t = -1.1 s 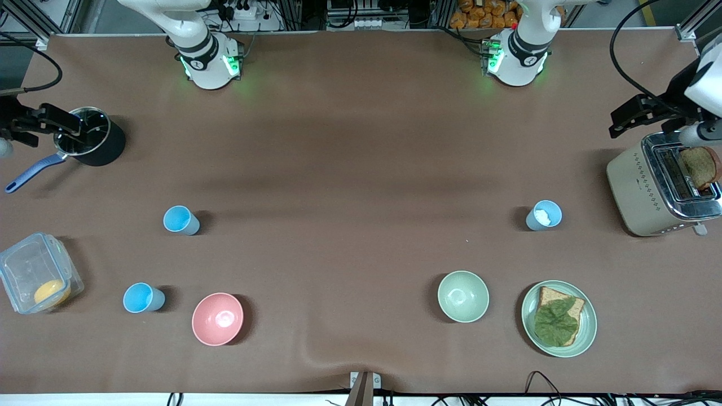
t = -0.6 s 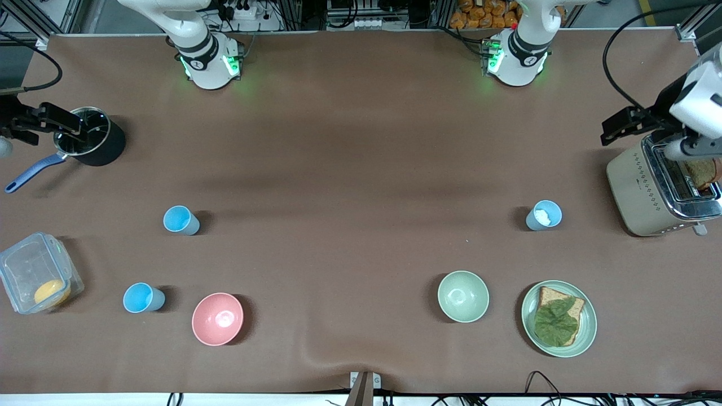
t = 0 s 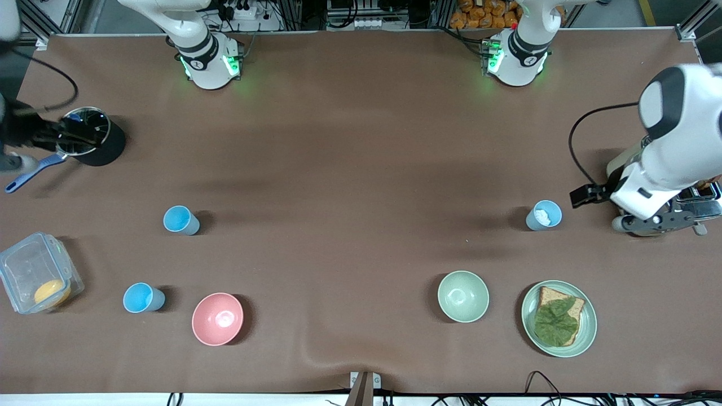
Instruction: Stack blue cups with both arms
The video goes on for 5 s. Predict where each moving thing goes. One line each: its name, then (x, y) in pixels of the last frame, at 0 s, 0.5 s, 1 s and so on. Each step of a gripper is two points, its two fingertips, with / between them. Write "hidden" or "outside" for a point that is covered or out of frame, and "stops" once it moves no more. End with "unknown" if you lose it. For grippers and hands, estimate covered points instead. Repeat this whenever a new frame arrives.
blue cup: (182, 220) (182, 220) (182, 220) (182, 220) (183, 219) (191, 210) (205, 193) (224, 178) (273, 176) (294, 179) (317, 183)
pale blue cup with white inside: (544, 215) (544, 215) (544, 215) (535, 217) (492, 214) (430, 204) (389, 202) (353, 200) stops
robot's left gripper: (574, 206)/(613, 202) (556, 219)/(589, 216) (545, 220)/(574, 218) (544, 219)/(556, 218) (513, 218)/(514, 218) (415, 193)/(416, 193) (370, 192)/(371, 192) (362, 193)/(363, 193) (360, 197)/(366, 194) (349, 206)/(373, 193) (385, 215)/(415, 199)
robot's right gripper: (59, 148)/(100, 145) (102, 195)/(136, 194) (125, 214)/(156, 213) (146, 217)/(174, 216) (169, 215)/(183, 215) (174, 218)/(175, 218) (168, 194)/(169, 194) (219, 180)/(220, 180) (267, 179)/(268, 179) (288, 180)/(289, 180) (324, 178)/(325, 178)

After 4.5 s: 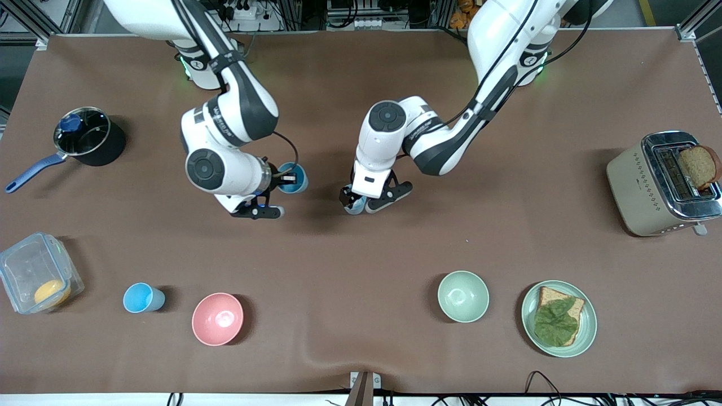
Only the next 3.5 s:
blue cup: (292, 178) (315, 183) (338, 188) (353, 191) stops
robot's left gripper: (349, 205)/(372, 193) (380, 214)/(409, 198) (447, 217)/(481, 201) (521, 208)/(558, 191) (573, 196)/(613, 182) (600, 172)/(644, 163) (601, 164)/(647, 158) (595, 158)/(642, 154)
robot's right gripper: (285, 180)/(286, 180) (321, 178)/(322, 178) (345, 186)/(346, 186) (345, 191)/(346, 192) (322, 189)/(343, 194) (224, 197)/(258, 199) (137, 188)/(173, 185) (101, 172)/(139, 170)

